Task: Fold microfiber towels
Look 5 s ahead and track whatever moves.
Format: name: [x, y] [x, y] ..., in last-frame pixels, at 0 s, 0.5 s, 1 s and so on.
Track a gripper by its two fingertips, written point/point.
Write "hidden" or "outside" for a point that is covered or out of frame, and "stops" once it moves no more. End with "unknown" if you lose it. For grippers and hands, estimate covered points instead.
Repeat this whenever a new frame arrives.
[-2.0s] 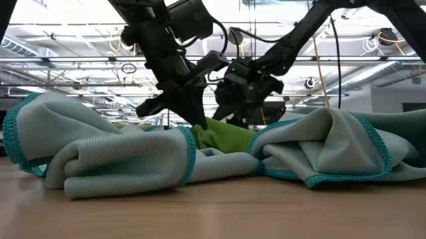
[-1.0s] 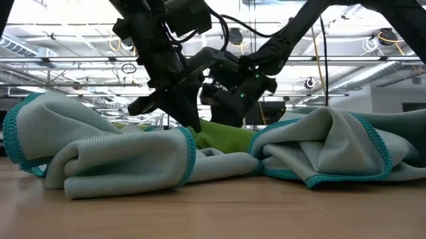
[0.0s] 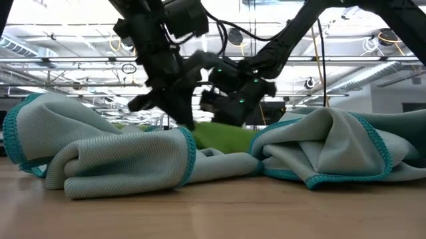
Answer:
green microfiber towel: [227, 140] [256, 99] [284, 57] [274, 79] [256, 117] [259, 126] [256, 132] [254, 137] stops
robot's left gripper: [191, 131]/[192, 130] [203, 99]/[203, 99] outside [227, 41]/[227, 40] [224, 88]/[225, 88] [227, 100]/[228, 100] [225, 108]/[225, 108] [231, 128]/[231, 128] [232, 128]/[232, 128] [232, 129]/[233, 128] [227, 131]/[228, 131]
robot's right gripper: [213, 159]/[213, 159] [242, 108]/[242, 108] outside [268, 19]/[268, 19] [271, 87]/[271, 87] [278, 109]/[278, 109] [266, 113]/[267, 114] [273, 110]/[279, 118] [252, 118]/[257, 129] [235, 125]/[239, 135] [240, 109]/[240, 114]

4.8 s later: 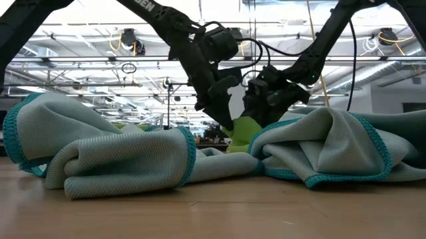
robot's left gripper: [231, 129]/[231, 129] [221, 132]/[222, 132] [222, 133]/[222, 133] [221, 133]/[222, 133] [221, 133]/[221, 133] [227, 129]/[228, 129] stops
robot's right gripper: [237, 122]/[239, 131] [248, 92]/[247, 94] [242, 107]/[243, 112] [248, 113]/[248, 122] [241, 119]/[240, 124] [261, 115]/[261, 115] [281, 113]/[280, 120] [272, 135]/[275, 144] [272, 139]/[274, 142] [283, 136]/[287, 141] [266, 132]/[271, 140]

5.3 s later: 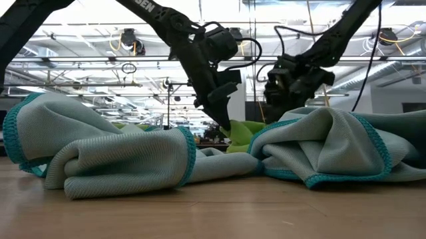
robot's right gripper: [266, 122]/[267, 123] [262, 109]/[262, 109] [264, 122]/[264, 122] [262, 120]/[262, 124] [257, 119]/[257, 125] [262, 95]/[258, 104] [271, 112]/[267, 116] [265, 127]/[263, 130] [264, 129]/[272, 139] [262, 127]/[263, 128] [255, 105]/[255, 105]

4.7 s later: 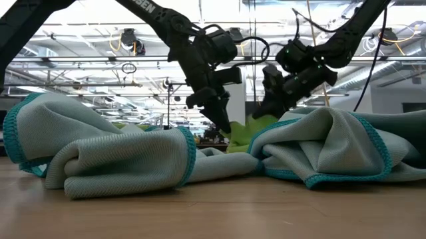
green microfiber towel: [255, 136] [254, 135] [253, 139] [253, 140] [253, 140] [255, 129] [258, 118] [260, 111] [262, 116] [260, 125] [261, 133]
robot's left gripper: [229, 131]/[229, 131] [230, 132]/[229, 132] [230, 131]/[229, 132] [232, 131]/[231, 131] [231, 131]/[231, 131] [221, 119]/[221, 120] [221, 80]/[222, 80] [229, 61]/[229, 61] [227, 80]/[228, 80] [230, 99]/[230, 99] [234, 111]/[235, 111]
robot's right gripper: [253, 116]/[253, 117] [254, 116]/[254, 116] [251, 116]/[250, 118] [257, 122]/[257, 128] [251, 132]/[250, 137] [249, 105]/[249, 105] [253, 69]/[253, 69] [260, 65]/[260, 65] [256, 82]/[256, 82] [266, 102]/[266, 102] [277, 120]/[277, 121]

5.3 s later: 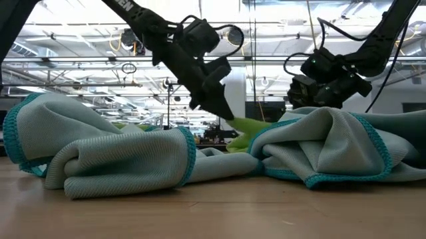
green microfiber towel: [262, 137] [262, 143] [262, 143] [263, 143] [264, 144] [264, 144] [264, 144] [264, 144] [265, 143] [266, 134] [266, 128]
robot's left gripper: [232, 119]/[233, 118] [235, 107]/[243, 98] [252, 120]/[257, 113] [237, 151]/[237, 151] [236, 127]/[238, 125] [231, 120]/[244, 110] [222, 131]/[236, 122] [226, 125]/[240, 115] [220, 125]/[233, 116] [230, 120]/[243, 107] [235, 122]/[244, 113]
robot's right gripper: [281, 129]/[282, 130] [284, 103]/[287, 116] [269, 103]/[273, 111] [281, 147]/[281, 148] [286, 133]/[287, 133] [269, 110]/[276, 116] [275, 135]/[284, 141] [281, 149]/[287, 153] [282, 143]/[283, 144] [272, 119]/[272, 119] [268, 106]/[268, 106]

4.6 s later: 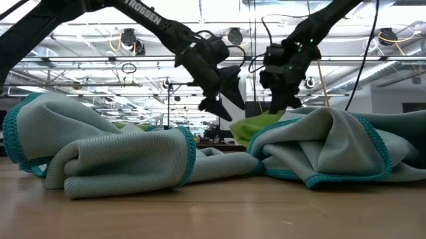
green microfiber towel: [266, 131] [266, 128] [267, 117] [273, 102] [266, 117] [261, 132] [262, 135] stops
robot's left gripper: [232, 120]/[244, 108] [237, 121]/[245, 113] [242, 104]/[243, 104] [251, 33]/[251, 33] [235, 116]/[235, 115] [251, 104]/[251, 104] [250, 117]/[250, 117] [245, 128]/[250, 122] [234, 104]/[248, 89] [236, 103]/[245, 94] [245, 105]/[247, 103]
robot's right gripper: [271, 115]/[271, 115] [268, 106]/[268, 106] [274, 99]/[274, 99] [284, 36]/[284, 36] [270, 117]/[270, 117] [277, 104]/[277, 104] [294, 127]/[294, 127] [299, 133]/[300, 137] [313, 113]/[322, 125] [304, 110]/[322, 125] [301, 127]/[331, 143]

